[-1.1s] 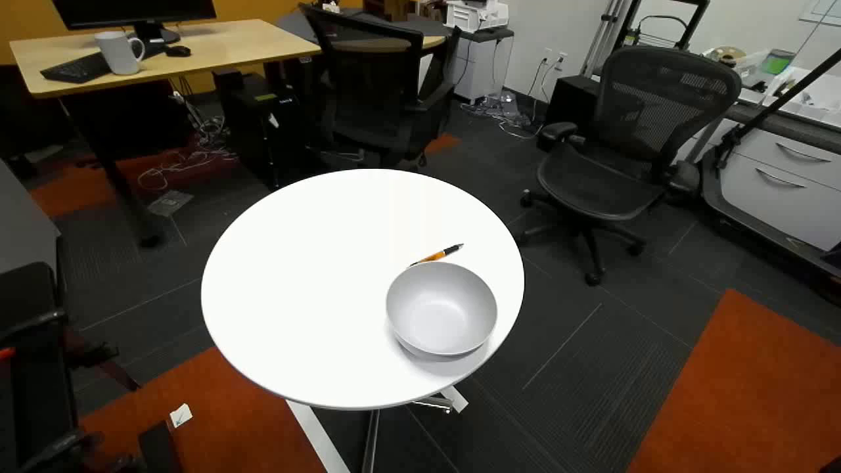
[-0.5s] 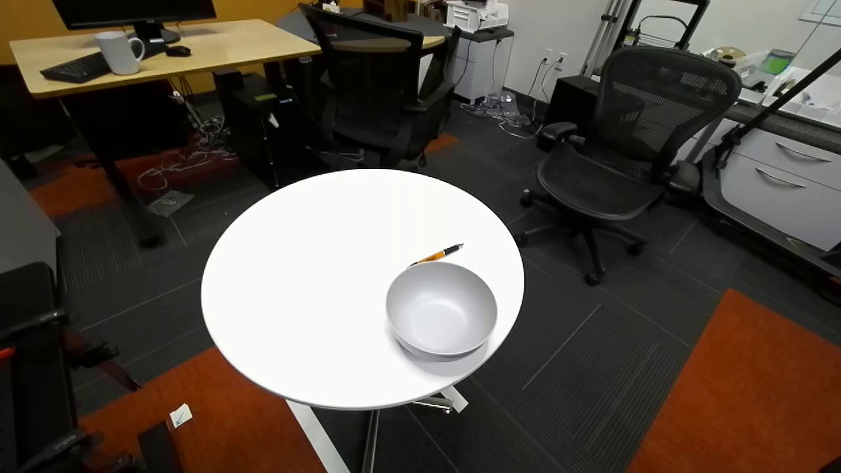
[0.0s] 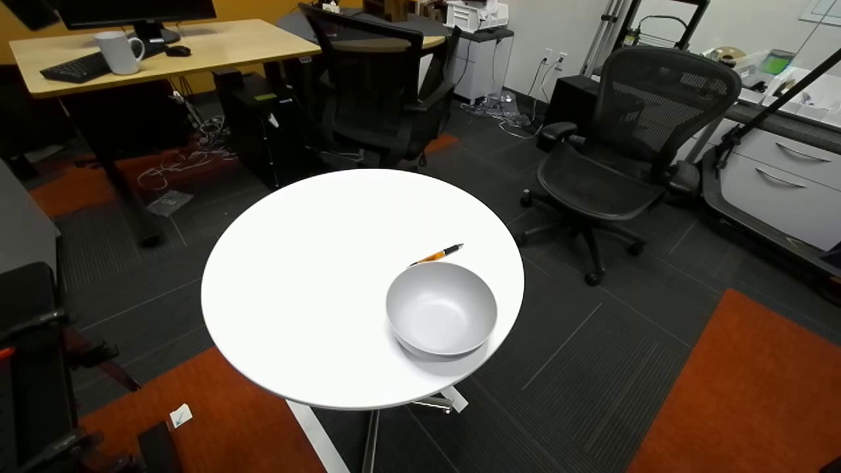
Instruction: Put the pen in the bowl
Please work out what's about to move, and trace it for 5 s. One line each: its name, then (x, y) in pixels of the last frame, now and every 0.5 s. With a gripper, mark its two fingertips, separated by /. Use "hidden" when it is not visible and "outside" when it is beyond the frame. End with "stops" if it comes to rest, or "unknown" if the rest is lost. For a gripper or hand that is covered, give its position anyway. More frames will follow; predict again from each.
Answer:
gripper: (57, 22)/(55, 9) (195, 68)/(179, 50) (282, 88)/(258, 70) (337, 124)/(310, 103) (366, 154)/(338, 132) (365, 153)/(338, 131) (377, 165)/(349, 142) (411, 191)/(383, 168) (433, 204)/(403, 183) (448, 223)/(416, 200) (455, 235)/(424, 213)

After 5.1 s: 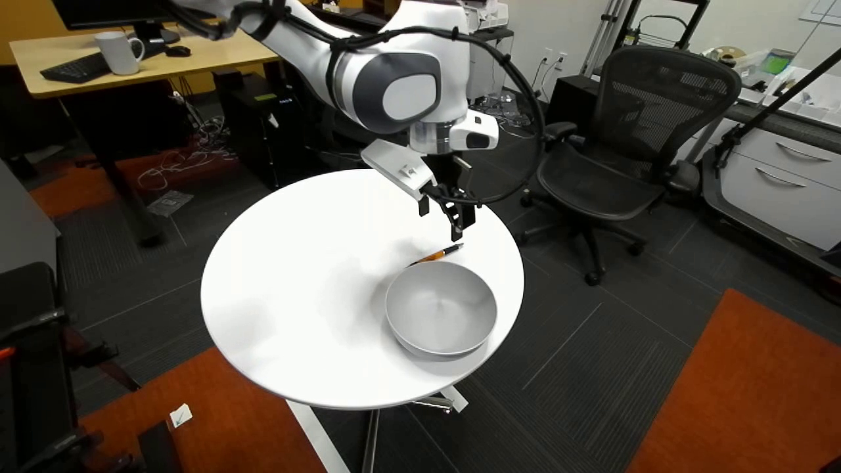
orange and black pen: (436, 255) (436, 255) (436, 255) (436, 255) (437, 255) (437, 250) (433, 221) (424, 223) (414, 230) (425, 270) (436, 310)
gripper: (456, 238)/(426, 215) (460, 247)/(429, 224) (459, 253)/(429, 231) (460, 263)/(430, 240) (454, 260)/(440, 249) (451, 251)/(446, 248) (450, 218)/(445, 215) (438, 201)/(433, 197) (437, 231)/(433, 226) (455, 263)/(454, 257) (454, 281)/(452, 265)

